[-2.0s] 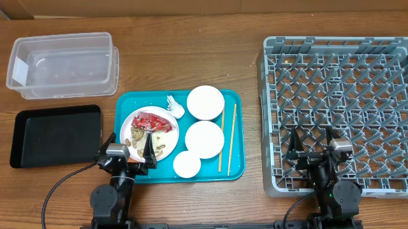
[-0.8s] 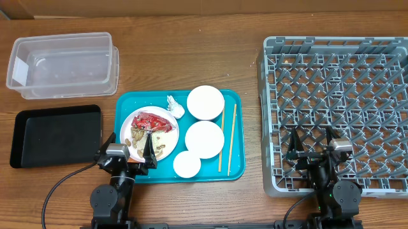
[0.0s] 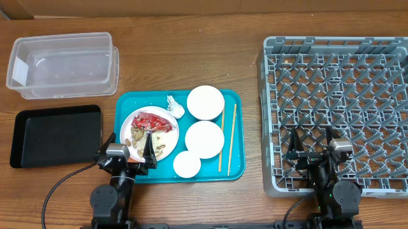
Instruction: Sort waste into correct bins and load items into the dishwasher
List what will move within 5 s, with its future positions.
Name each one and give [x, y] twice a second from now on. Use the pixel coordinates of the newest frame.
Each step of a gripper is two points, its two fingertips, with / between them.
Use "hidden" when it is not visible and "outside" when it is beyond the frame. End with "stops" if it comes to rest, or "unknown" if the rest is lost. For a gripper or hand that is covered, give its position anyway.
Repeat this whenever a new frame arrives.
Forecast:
red wrapper: [152, 123] [152, 123] [152, 123] [152, 123] [152, 123] [153, 123] [152, 118] [135, 98] [87, 54] [89, 52] hidden
robot's left gripper: [116, 134]/[149, 135] [116, 135]/[149, 135] [110, 143]/[145, 141] [112, 141]/[147, 138] [133, 131]/[159, 115] [153, 134]/[169, 121] [160, 132]/[166, 127] [162, 126]/[162, 126] [119, 71]/[119, 71] [86, 66]/[97, 55] [156, 93]/[175, 85]
robot's right gripper: [294, 130]/[328, 129] [293, 130]/[326, 129] [296, 120]/[330, 121] [286, 118]/[319, 121] [286, 117]/[318, 120] [284, 117]/[316, 121] [284, 118]/[316, 122] stops

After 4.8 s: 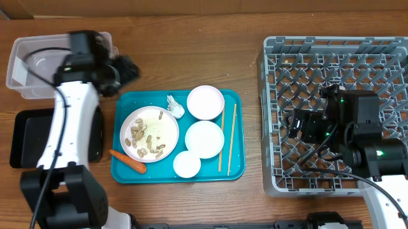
crumpled white napkin: [175, 107] [175, 107] [175, 107] [114, 77] hidden hidden hidden [73, 68] stops
white cup: [187, 164] [187, 164] [187, 164] [187, 164] [187, 164] [187, 164] [188, 163] [189, 162] [208, 125] [222, 95] [226, 90]
robot's left gripper: [123, 81]/[139, 70] [165, 103]/[181, 98] [173, 104]/[173, 104] [113, 55]/[113, 54] [80, 70]/[92, 60] [109, 115]/[126, 107] [153, 139]/[173, 138] [174, 161]/[179, 161] [178, 141]/[178, 141] [214, 96]/[215, 96] [212, 93]/[212, 93]
robot's right gripper: [285, 118]/[318, 123] [286, 120]/[318, 124] [286, 120]/[318, 125] [286, 121]/[319, 126] [286, 121]/[319, 126] [284, 120]/[313, 124] [272, 115]/[303, 116] [273, 117]/[305, 118] [279, 117]/[313, 118] [247, 95]/[268, 83] [254, 94]/[266, 79]

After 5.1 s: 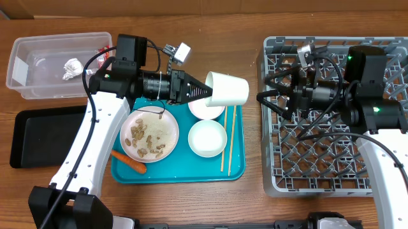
white cup: [227, 90] [237, 95] [239, 94] [257, 91] [309, 97] [403, 146] [396, 148] [388, 150] [381, 152] stops
robot's left gripper: [212, 92]/[212, 92] [222, 96]/[222, 96] [228, 94]/[228, 94] [219, 96]/[227, 93] [159, 104]/[173, 99] [154, 105]/[169, 100] [154, 106]/[168, 101] [152, 106]/[170, 100] [142, 114]/[164, 108] [119, 122]/[143, 111] [110, 125]/[134, 113]
robot's right gripper: [256, 97]/[264, 80] [245, 101]/[250, 85] [246, 102]/[247, 90] [245, 100]/[248, 91] [321, 92]/[337, 101] [407, 138]/outside [392, 143]/[406, 162] [381, 140]/[397, 164] [360, 105]/[379, 126] [243, 108]/[265, 105] [224, 131]/[237, 129]

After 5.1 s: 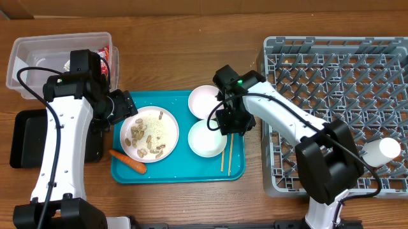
white bowl: [207, 138] [207, 138] [207, 138] [210, 134] [238, 103] [317, 39] hidden [392, 69] hidden hidden hidden
robot's right gripper: [224, 133]/[235, 131] [226, 134]/[230, 133] [226, 134]/[230, 134] [228, 135]/[228, 135] [259, 94]/[259, 94] [377, 51]/[377, 51] outside [403, 82]/[403, 82] [366, 91]/[372, 92] [348, 68]/[364, 73] [233, 76]/[250, 75]

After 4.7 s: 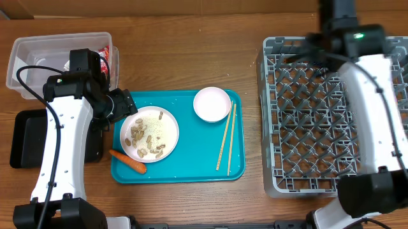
pale pink bowl: [212, 104] [211, 105] [210, 105] [224, 87] hidden [368, 65] [358, 69] [343, 76] [328, 84] [314, 92] [314, 92]
robot's right gripper: [301, 55]/[320, 59] [226, 90]/[241, 89] [226, 106]/[232, 106] [232, 106]/[232, 106] [309, 44]/[309, 44] [382, 66]/[382, 66] [362, 86]/[363, 86] [340, 87]/[340, 87] [309, 105]/[318, 106] [281, 76]/[309, 80] [222, 118]/[238, 118]

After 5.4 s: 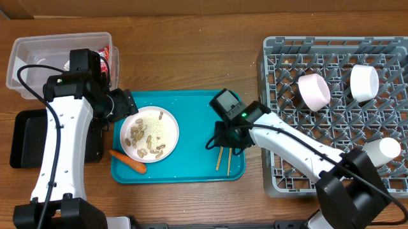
wooden chopstick: [224, 135] [224, 135] [224, 135] [225, 135] [262, 97] [272, 115] [280, 130] stops
wooden chopstick: [232, 140] [233, 140] [233, 140] [233, 140] [233, 140] [233, 140] [233, 140] [233, 140] [234, 137] [240, 125] [284, 106]
robot's right gripper: [220, 139]/[232, 140] [220, 144]/[229, 145] [221, 149]/[229, 150] [224, 150]/[225, 151] [266, 117]/[266, 117] [283, 134]/[283, 134] [267, 113]/[279, 114] [232, 126]/[242, 126] [229, 142]/[236, 141] [238, 133]/[238, 133] [292, 107]/[292, 107]

